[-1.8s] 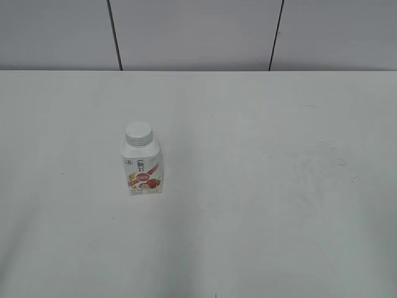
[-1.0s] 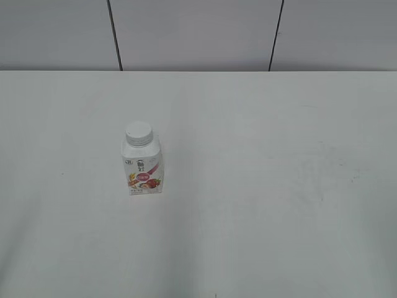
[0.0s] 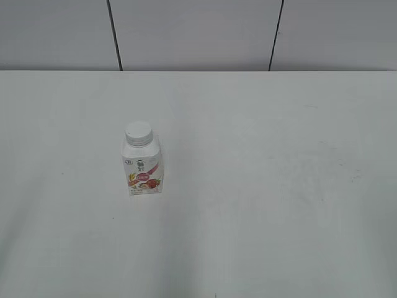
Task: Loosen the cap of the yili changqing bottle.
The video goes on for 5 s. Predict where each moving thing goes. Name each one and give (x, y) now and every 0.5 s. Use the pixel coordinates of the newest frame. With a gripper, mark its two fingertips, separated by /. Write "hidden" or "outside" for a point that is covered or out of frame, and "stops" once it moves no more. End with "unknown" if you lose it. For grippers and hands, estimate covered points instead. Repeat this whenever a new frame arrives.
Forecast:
white yogurt bottle: (143, 164) (143, 164) (143, 164) (143, 164) (143, 164) (143, 164) (143, 164) (143, 164) (145, 167) (148, 171) (151, 175)
white bottle cap: (139, 132) (139, 132) (139, 132) (139, 132) (139, 132) (139, 132) (139, 132) (139, 132) (142, 136) (145, 140) (148, 145)
robot's left gripper: outside outside outside outside outside/(37, 119) (89, 172)/(111, 193) (119, 150)/(136, 174) (138, 147)/(151, 171) (142, 152)/(150, 169) (146, 159)/(152, 176) (148, 165)/(153, 183)

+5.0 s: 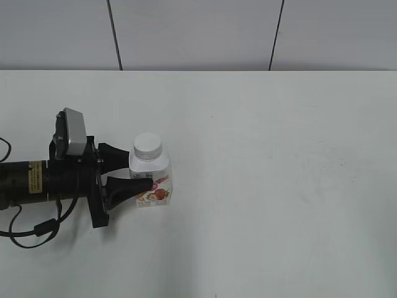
robot's right gripper: outside outside outside (388, 105)/outside (275, 106)/(304, 103) (167, 113)/(197, 106) (131, 131)/(162, 123) (134, 151)/(166, 139) (137, 155)/(164, 145) (140, 156)/(160, 144) (152, 158)/(149, 138)

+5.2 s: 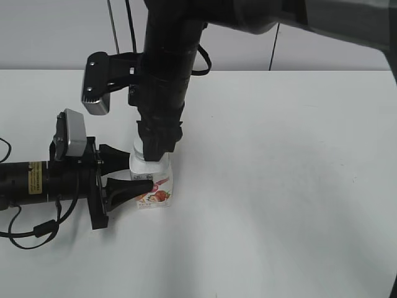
white bottle cap: (148, 146) (150, 127) (159, 112) (233, 92) (305, 114) (308, 151) (308, 173) (304, 178) stops
robot's left gripper: (149, 166)/(153, 185) (149, 167)/(153, 185) (149, 167)/(153, 185) (149, 167)/(153, 185) (149, 167)/(153, 185) (149, 167)/(153, 185) (149, 167)/(153, 185) (149, 167)/(153, 185) (147, 166)/(153, 195) (103, 144)/(110, 171) (40, 91)/(63, 109)
robot's right gripper: (152, 157)/(149, 137) (143, 138)/(154, 121) (138, 127)/(164, 122) (221, 89)/(245, 87) (315, 130)/(339, 129) (305, 180)/(327, 181) (295, 176)/(317, 176) (293, 176)/(320, 176) (292, 176)/(321, 176) (292, 176)/(321, 177) (287, 142)/(315, 142)

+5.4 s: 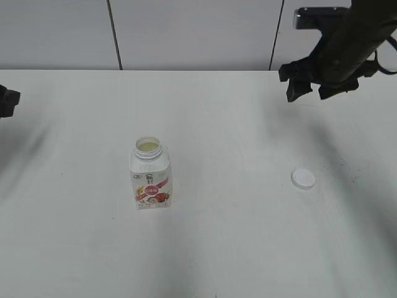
robot's left gripper: outside/(14, 90) outside outside outside outside/(1, 59) outside outside outside outside outside outside
robot's right gripper: (292, 98)/(320, 95) (308, 43)/(339, 39) (325, 26)/(358, 22) (342, 25)/(374, 21) outside outside outside outside outside outside outside

